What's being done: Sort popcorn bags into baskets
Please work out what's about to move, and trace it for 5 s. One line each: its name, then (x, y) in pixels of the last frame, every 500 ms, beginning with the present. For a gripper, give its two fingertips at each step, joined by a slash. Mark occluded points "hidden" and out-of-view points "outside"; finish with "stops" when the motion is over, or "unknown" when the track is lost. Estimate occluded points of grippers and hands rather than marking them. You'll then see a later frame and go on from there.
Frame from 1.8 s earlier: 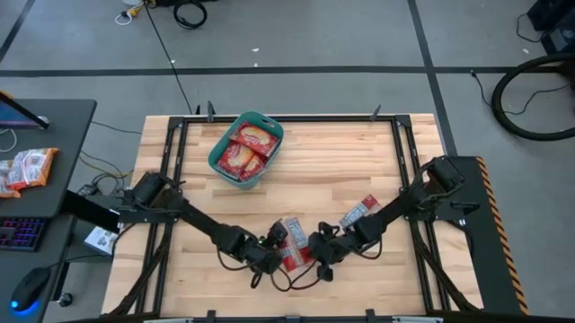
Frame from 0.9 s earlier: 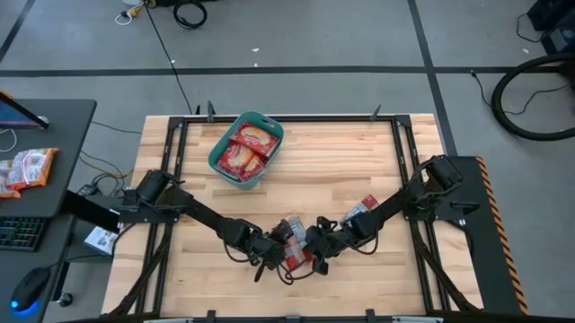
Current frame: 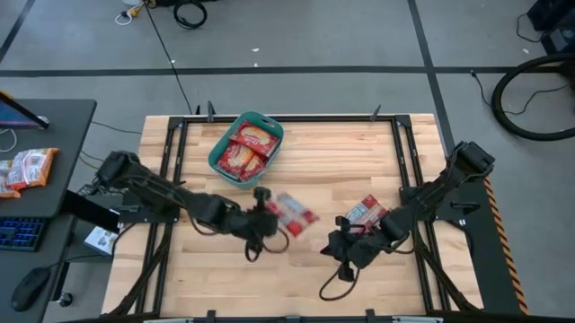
red popcorn bag: (292, 214) (252, 151) (239, 150) stops
red popcorn bag: (365, 218) (365, 218) (365, 218) (365, 218) (365, 218) (364, 218) (363, 218) (358, 218) (347, 219) (331, 225) (319, 231)
robot's left gripper: (279, 216)/(279, 216) (251, 158)/(252, 158) (242, 143)/(242, 144) (243, 141)/(249, 148) (272, 179)/(274, 190) (273, 205)/(274, 216) (272, 208)/(273, 219) (271, 207)/(271, 218) (275, 213)/(274, 226) (290, 218)/(285, 234) (292, 209)/(289, 223)
robot's right gripper: (320, 253)/(320, 252) (320, 242)/(320, 241) (324, 237)/(324, 237) (325, 237)/(325, 236) (328, 234)/(328, 234) (369, 229)/(369, 226) (369, 224)/(366, 214) (361, 219)/(361, 219) (347, 219)/(347, 219) (327, 228)/(327, 228) (322, 232)/(322, 232)

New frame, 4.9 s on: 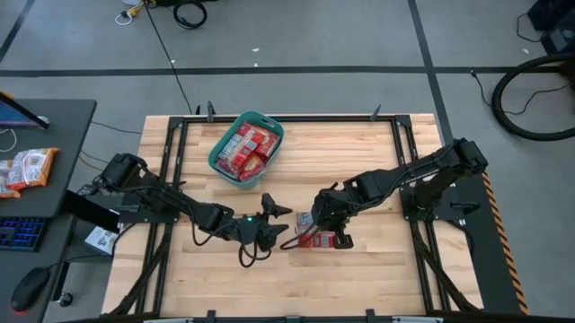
red popcorn bag: (319, 231) (317, 231) (309, 232) (307, 232) (287, 205) (264, 170) (250, 150) (247, 146) stops
robot's left gripper: (292, 211)/(289, 226) (294, 206)/(291, 218) (299, 228)/(293, 236) (298, 231)/(297, 233) (294, 234)/(293, 235) (267, 176)/(267, 178) (248, 142)/(248, 143) (248, 145)/(247, 147) (237, 153)/(238, 164) (235, 175)/(236, 183) (231, 177)/(232, 184)
robot's right gripper: (322, 231)/(322, 231) (321, 232)/(321, 232) (313, 231)/(313, 231) (306, 233)/(306, 233) (317, 228)/(316, 222) (324, 213)/(324, 207) (323, 217)/(323, 211) (322, 218)/(322, 211) (323, 217)/(323, 211) (326, 217)/(326, 211) (333, 209)/(333, 203)

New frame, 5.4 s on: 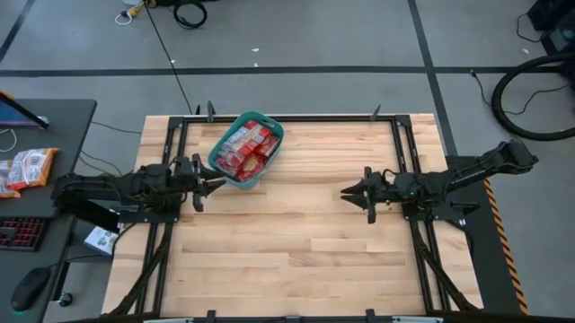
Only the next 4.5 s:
robot's left gripper: (227, 175)/(227, 181) (221, 168)/(222, 174) stops
robot's right gripper: (340, 196)/(340, 191) (344, 189)/(344, 184) (352, 178)/(353, 174) (355, 172)/(355, 169) stops

